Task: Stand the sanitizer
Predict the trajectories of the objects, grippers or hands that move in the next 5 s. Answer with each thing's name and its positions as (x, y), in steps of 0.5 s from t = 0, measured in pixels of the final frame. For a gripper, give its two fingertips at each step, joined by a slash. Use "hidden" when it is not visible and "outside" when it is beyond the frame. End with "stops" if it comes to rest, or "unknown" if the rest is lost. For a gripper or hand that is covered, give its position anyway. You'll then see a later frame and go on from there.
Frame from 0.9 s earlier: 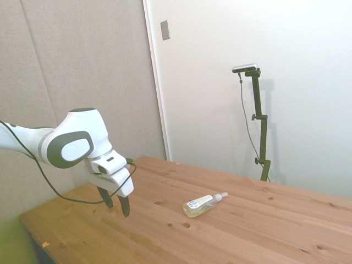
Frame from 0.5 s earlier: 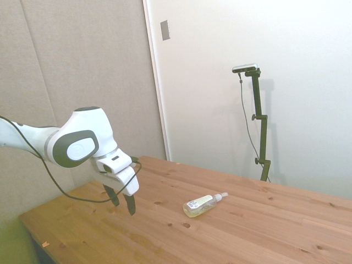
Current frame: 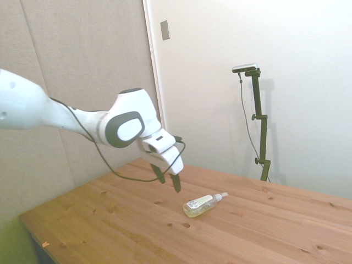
clear sanitizer pump bottle: (203, 205) (203, 205) (203, 205) (203, 205) (203, 205) (202, 200) (201, 193) (197, 184) (192, 180) (190, 185) (190, 187)
gripper: (180, 189)/(166, 181) (220, 189)/(208, 180) (226, 198)/(214, 190) (229, 202)/(218, 193) (229, 202)/(219, 194) (225, 200)/(220, 196) (221, 195)/(220, 194) (210, 164)/(209, 163) (198, 152)/(197, 151) (193, 167)/(192, 166) (193, 168)/(192, 167)

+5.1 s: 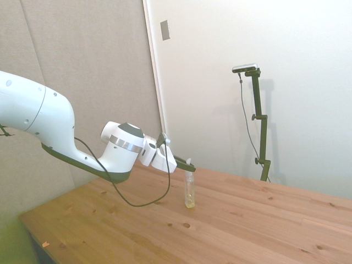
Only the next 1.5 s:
gripper: (193, 168)/(192, 167) (191, 173)/(188, 168) (181, 181)/(176, 173) (160, 195)/(150, 189)

